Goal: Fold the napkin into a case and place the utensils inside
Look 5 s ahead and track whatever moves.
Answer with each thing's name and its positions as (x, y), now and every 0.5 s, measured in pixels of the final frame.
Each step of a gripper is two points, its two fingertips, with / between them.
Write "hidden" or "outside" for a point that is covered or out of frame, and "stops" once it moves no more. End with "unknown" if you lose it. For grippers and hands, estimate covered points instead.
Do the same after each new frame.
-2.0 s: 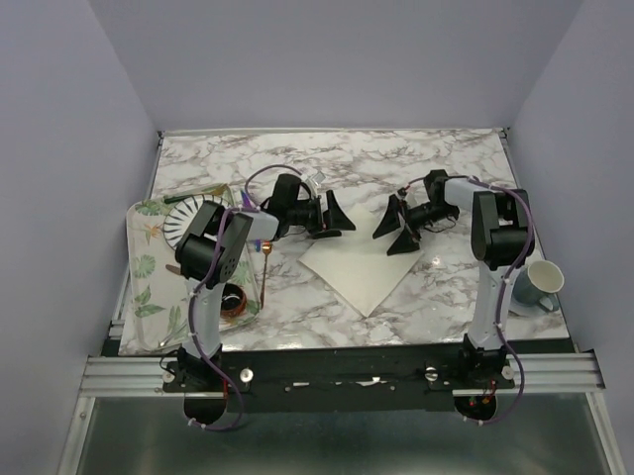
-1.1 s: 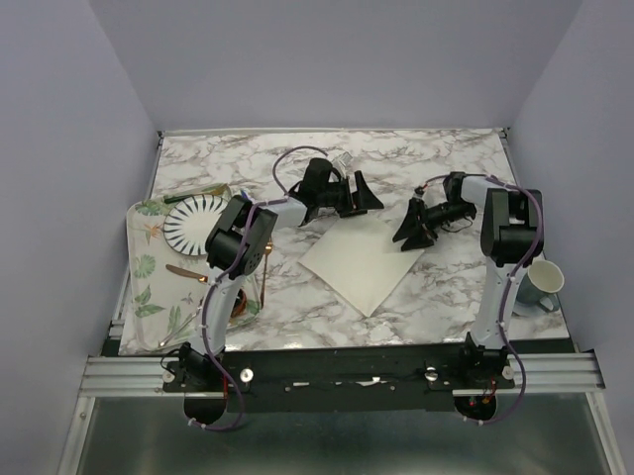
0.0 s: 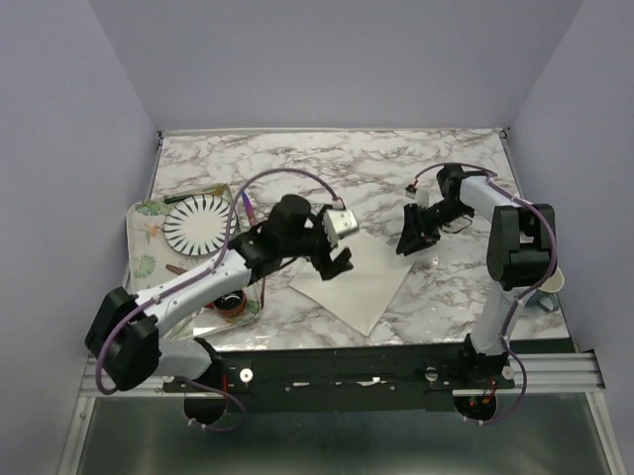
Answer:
robot's left gripper: (341, 239)/(352, 265) (356, 325)/(353, 337) (364, 326)/(361, 340) (367, 328)/(365, 339) (366, 325)/(366, 325) (363, 306)/(363, 308) (370, 323)/(369, 338) (371, 322)/(371, 329) (363, 306)/(363, 306) (357, 247)/(357, 247) (348, 231)/(348, 231)
robot's right gripper: (397, 252)/(404, 254) (393, 260)/(399, 262) (392, 264)/(399, 267) (392, 264)/(398, 266) (392, 263)/(398, 266) (391, 260)/(398, 262) (391, 260)/(398, 263) (391, 262)/(398, 264) (391, 262)/(398, 265) (391, 252)/(398, 255) (393, 241)/(400, 242)

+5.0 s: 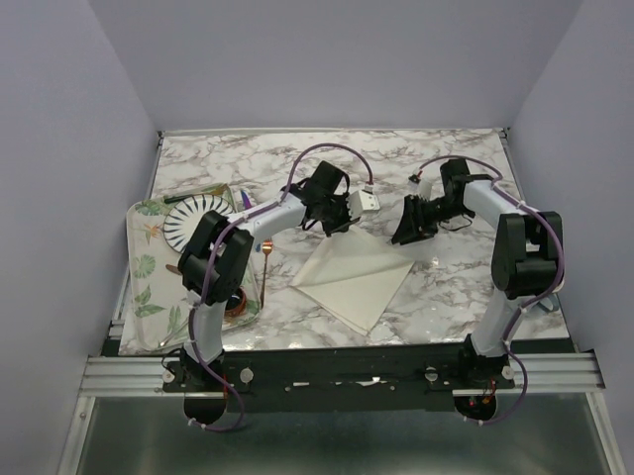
robot's left gripper: (348, 231)/(348, 231) (346, 226)/(346, 226) (344, 224)/(344, 224) (346, 224)/(346, 224) (344, 210)/(347, 222) (320, 217)/(331, 227) (335, 271)/(346, 270) (330, 274)/(340, 269) (328, 279)/(337, 274) (328, 279)/(336, 275) (332, 268)/(340, 268)
robot's right gripper: (393, 241)/(400, 242) (394, 243)/(400, 244) (394, 242)/(400, 243) (395, 242)/(400, 244) (393, 241)/(399, 243) (373, 245)/(383, 248) (345, 257)/(356, 263) (341, 261)/(353, 270) (360, 256)/(368, 269) (385, 250)/(391, 264) (370, 250)/(378, 259)

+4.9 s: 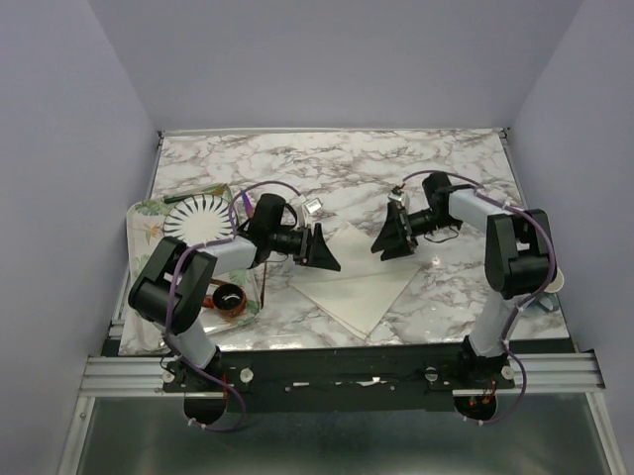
robot's left gripper: (333, 266)/(341, 267) (324, 285)/(332, 282) (322, 282)/(330, 280) (366, 268)/(374, 269) (358, 278)/(367, 276) (321, 282)/(330, 278) (334, 229)/(340, 234) (336, 266)/(338, 269) (331, 274)/(334, 277) (332, 274)/(335, 277) (331, 266)/(335, 270)
robot's right gripper: (373, 249)/(381, 258) (361, 261)/(370, 274) (377, 258)/(385, 271) (389, 266)/(394, 271) (391, 269)/(393, 270) (391, 267)/(394, 268) (387, 251)/(392, 252) (405, 245)/(419, 248) (398, 252)/(411, 258) (395, 255)/(400, 258) (390, 255)/(396, 258)

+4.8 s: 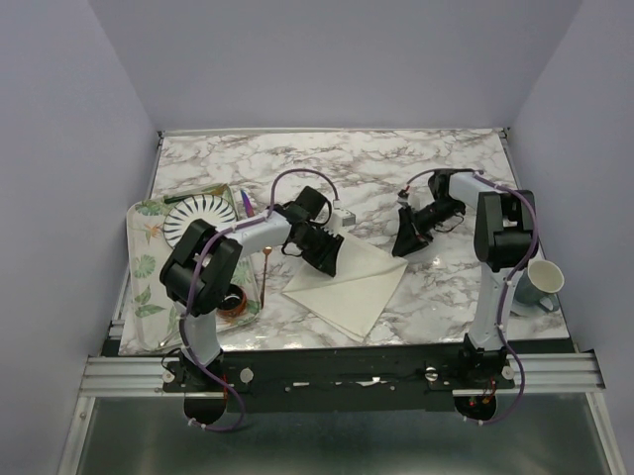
white cloth napkin: (348, 282) (348, 282) (348, 282) (348, 282) (346, 283) (345, 284) (346, 284) (348, 277) (352, 222) (355, 195) (354, 231)
robot's left gripper: (330, 271)/(335, 274) (329, 271)/(334, 274) (330, 272)/(334, 276) (329, 268)/(337, 273) (314, 207)/(325, 213) (320, 225)/(329, 228) (329, 227)/(335, 229) (333, 231)/(333, 231) (332, 170)/(332, 170) (325, 179)/(325, 179) (323, 261)/(323, 261)
robot's right gripper: (392, 254)/(396, 256) (392, 254)/(404, 259) (393, 257)/(404, 262) (396, 261)/(396, 261) (391, 263)/(391, 263) (394, 263)/(394, 263) (394, 260)/(394, 260) (395, 256)/(395, 256) (399, 201)/(399, 201) (403, 179)/(403, 179) (394, 262)/(394, 262)

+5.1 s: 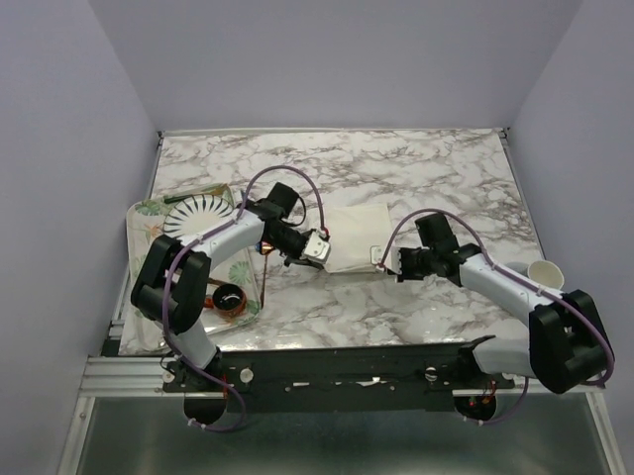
white cloth napkin: (354, 238) (351, 254) (351, 264) (355, 266) (356, 268) (354, 268) (354, 268) (354, 274) (354, 280) (356, 276) (357, 274)
robot's left gripper: (324, 267)/(324, 267) (319, 297)/(311, 308) (317, 265)/(315, 275) (323, 273)/(321, 281) (318, 287)/(317, 295) (331, 276)/(334, 290) (313, 264)/(317, 273) (322, 288)/(329, 297) (314, 264)/(321, 270) (316, 284)/(320, 290) (317, 284)/(322, 289)
robot's right gripper: (393, 268)/(393, 268) (394, 292)/(393, 283) (398, 265)/(400, 257) (393, 284)/(397, 280) (403, 294)/(404, 292) (416, 250)/(421, 247) (407, 277)/(411, 277) (399, 242)/(403, 242) (401, 269)/(414, 272) (395, 250)/(399, 252) (398, 237)/(405, 237)

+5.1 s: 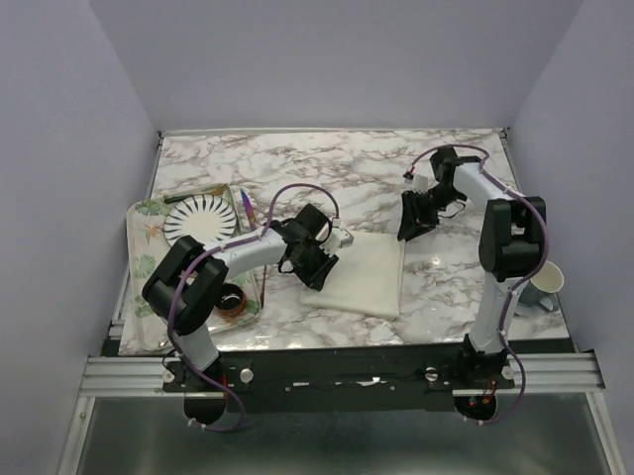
white cloth napkin: (357, 274) (357, 274) (357, 274) (355, 273) (353, 272) (351, 270) (341, 269) (340, 269) (337, 269) stops
robot's left gripper: (317, 283)/(322, 289) (318, 283)/(323, 289) (318, 283)/(323, 289) (318, 283)/(323, 288) (311, 261)/(320, 268) (314, 271)/(319, 275) (301, 266)/(309, 272) (318, 295)/(321, 297) (317, 311)/(320, 310) (323, 294)/(330, 296) (328, 304)/(338, 300)
robot's right gripper: (398, 238)/(405, 239) (394, 243)/(401, 244) (398, 243)/(398, 243) (404, 248)/(404, 248) (393, 234)/(393, 234) (378, 235)/(389, 235) (374, 242)/(386, 242) (359, 268)/(367, 275) (364, 297)/(368, 301) (360, 284)/(369, 289) (354, 295)/(364, 307)

